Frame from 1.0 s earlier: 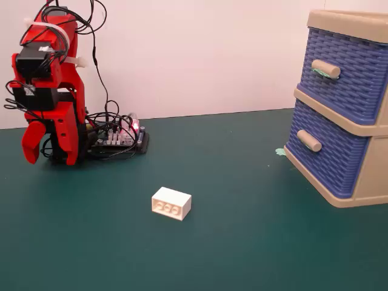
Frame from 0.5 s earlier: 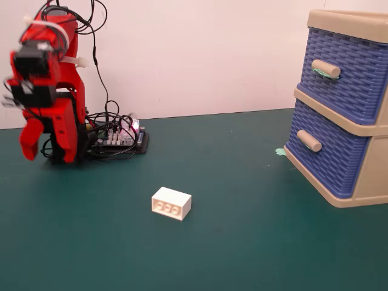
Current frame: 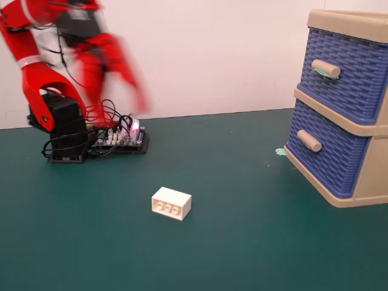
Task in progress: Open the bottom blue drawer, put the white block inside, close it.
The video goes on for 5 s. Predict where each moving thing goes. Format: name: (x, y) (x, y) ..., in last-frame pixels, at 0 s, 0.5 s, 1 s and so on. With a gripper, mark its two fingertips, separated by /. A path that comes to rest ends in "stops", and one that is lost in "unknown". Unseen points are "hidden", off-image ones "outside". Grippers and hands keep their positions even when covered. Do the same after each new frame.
white block: (172, 203) (172, 203) (172, 203) (172, 203) (172, 203) (172, 203) (172, 203) (173, 202) (175, 200) (227, 126) (278, 52)
blue drawer with beige handle: (344, 147) (344, 147) (344, 147) (344, 147) (320, 147) (313, 147) stops
red robot gripper: (102, 126)/(144, 110) (255, 161)/(268, 129) (294, 161)/(301, 127) (311, 155)/(317, 134) (277, 153)/(285, 137) (224, 146)/(239, 120) (162, 167)/(186, 147) (149, 190)/(173, 175) (170, 211)/(189, 194) (224, 143)/(244, 120) (276, 76)/(299, 48)

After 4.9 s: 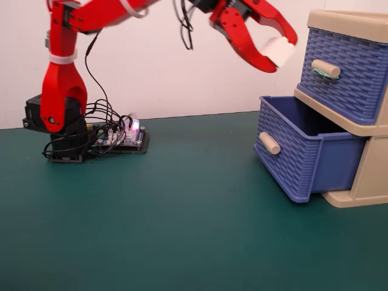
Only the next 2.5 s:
blue drawer with beige handle: (312, 147) (312, 147) (312, 147) (338, 147) (344, 147) (344, 147)
red robot gripper: (275, 70)/(295, 42) (283, 98)/(312, 69) (242, 136)/(275, 121) (280, 156)/(306, 135) (186, 67)/(229, 38) (48, 144)/(91, 135)

